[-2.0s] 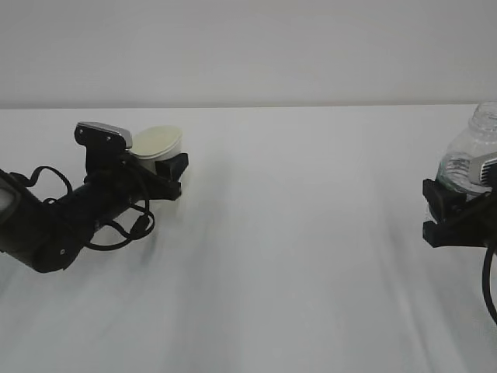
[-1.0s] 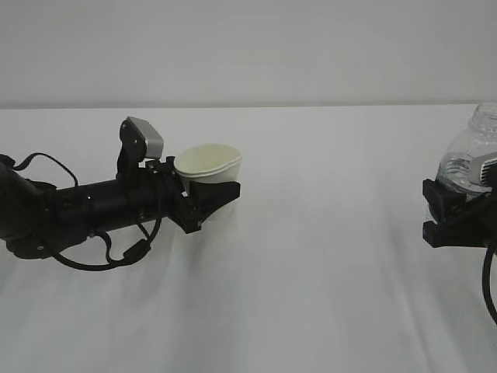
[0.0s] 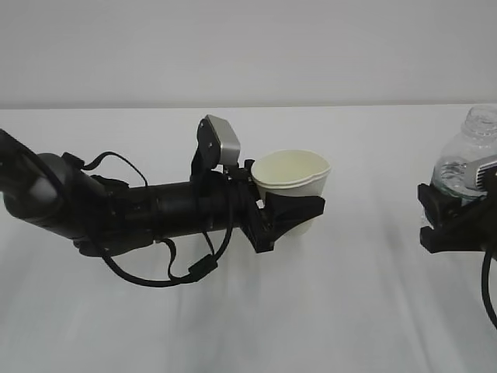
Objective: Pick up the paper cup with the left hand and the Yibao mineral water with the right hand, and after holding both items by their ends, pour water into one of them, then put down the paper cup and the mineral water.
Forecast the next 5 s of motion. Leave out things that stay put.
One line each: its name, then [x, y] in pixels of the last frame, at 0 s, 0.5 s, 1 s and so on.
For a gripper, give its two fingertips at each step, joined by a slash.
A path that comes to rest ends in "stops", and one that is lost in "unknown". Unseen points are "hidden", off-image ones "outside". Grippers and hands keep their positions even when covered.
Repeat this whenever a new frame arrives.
white paper cup: [291, 192] [300, 208] [312, 218] [328, 224] [353, 225] [359, 234] [374, 227] [377, 234] [388, 208] [399, 217] [400, 217]
clear plastic water bottle: [464, 175] [468, 168] [481, 171] [493, 174] [495, 165] [495, 167] [495, 168] [495, 176] [495, 176] [495, 179] [495, 183]
robot's left gripper: [303, 184]/[319, 204] [313, 205]/[327, 225] [315, 208]/[327, 230] [344, 221]/[357, 244] [368, 218]/[381, 243] [374, 228]/[386, 254] [388, 226]/[399, 253] [392, 232]/[401, 262] [404, 202]/[414, 232] [413, 213]/[425, 245] [410, 213]/[423, 244]
robot's right gripper: [426, 193]/[461, 182] [430, 184]/[466, 173] [446, 181]/[484, 172] [468, 176]/outside [474, 167]/outside [474, 177]/outside [476, 185]/outside [474, 192]/outside [475, 194]/outside [477, 196]/outside [478, 197]/outside

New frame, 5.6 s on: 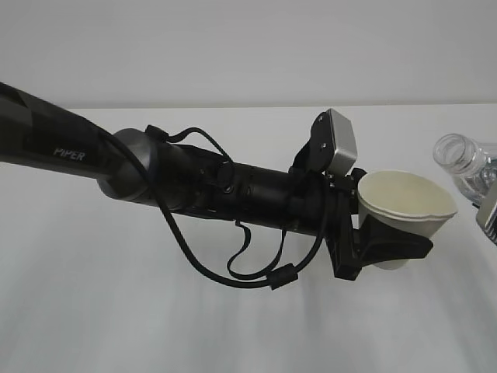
white paper cup: [402, 218] [402, 220] [404, 223] [404, 223] [405, 223] [406, 224] [410, 226] [414, 229] [419, 232] stops
clear plastic water bottle: [495, 186] [495, 184] [495, 180] [495, 177] [495, 174] [495, 170] [495, 169] [495, 167] [495, 166] stops
robot's left gripper: [414, 213]/[427, 244] [414, 214]/[427, 246] [418, 218]/[429, 250] [418, 218]/[430, 250] [418, 219]/[430, 249] [420, 221]/[433, 251] [435, 233]/[448, 266] [433, 228]/[448, 259] stops
robot's right gripper: [485, 202]/outside [495, 195]/outside outside outside outside outside outside outside outside outside outside

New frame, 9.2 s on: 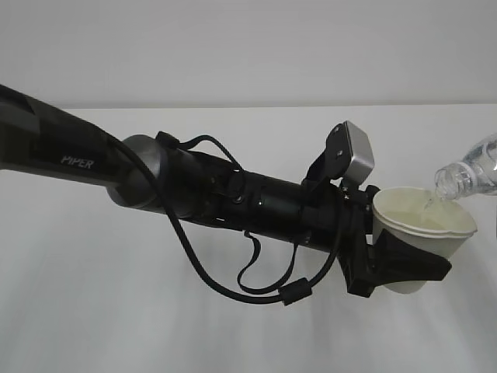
white paper cup: [418, 238] [418, 238] [418, 238] [418, 236] [419, 228] [419, 228] [419, 226] [418, 223] [413, 214] [397, 202] [386, 191]
clear plastic water bottle: [495, 158] [495, 157] [495, 157] [495, 156] [495, 155] [495, 156] [495, 152] [495, 147] [495, 146] hidden hidden
robot's left gripper: [432, 234]/[446, 265] [432, 234]/[446, 265] [432, 235]/[446, 266] [432, 233]/[446, 264] [432, 224]/[449, 253] [433, 224]/[449, 253] [433, 221]/[449, 250] [431, 216]/[449, 243] [430, 212]/[449, 238] [417, 201]/[435, 226] [396, 185]/[413, 207]

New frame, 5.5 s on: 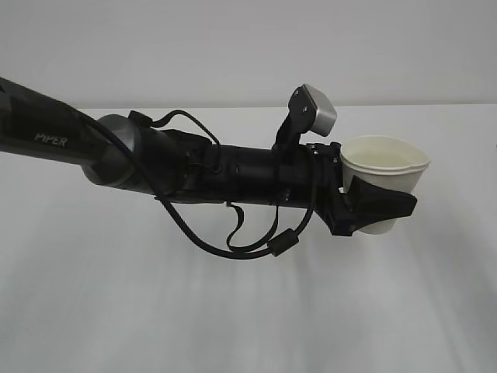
white paper cup: [382, 183] [375, 179] [335, 156] [301, 149] [271, 141] [241, 131] [201, 121] [158, 121] [153, 129] [151, 136] [147, 161]
robot's left gripper: [393, 178]/[412, 201] [385, 174]/[403, 196] [344, 151]/[361, 168] [310, 145]/[323, 162] [283, 138]/[295, 154] [251, 127]/[262, 141] [211, 117]/[221, 130] [172, 117]/[181, 127] [165, 120]/[175, 131] [162, 130]/[173, 142] [156, 155]/[168, 167]

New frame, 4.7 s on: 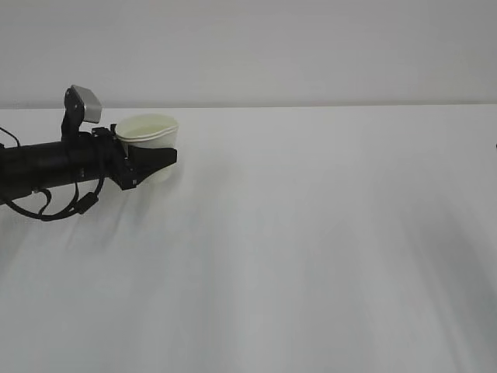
white paper cup: [149, 148] [145, 171] [142, 181] [142, 181] [143, 183] [143, 183] [141, 179] [136, 178] [136, 183] [139, 185] [140, 186]
robot's left gripper: [161, 141]/[172, 153] [154, 164]/[166, 176] [150, 172]/[164, 184] [150, 172]/[164, 184] [153, 177]/[166, 190] [153, 177]/[166, 190] [148, 169]/[163, 183] [144, 173]/[160, 185] [142, 173]/[159, 184] [149, 181]/[165, 194] [151, 183]/[169, 200]

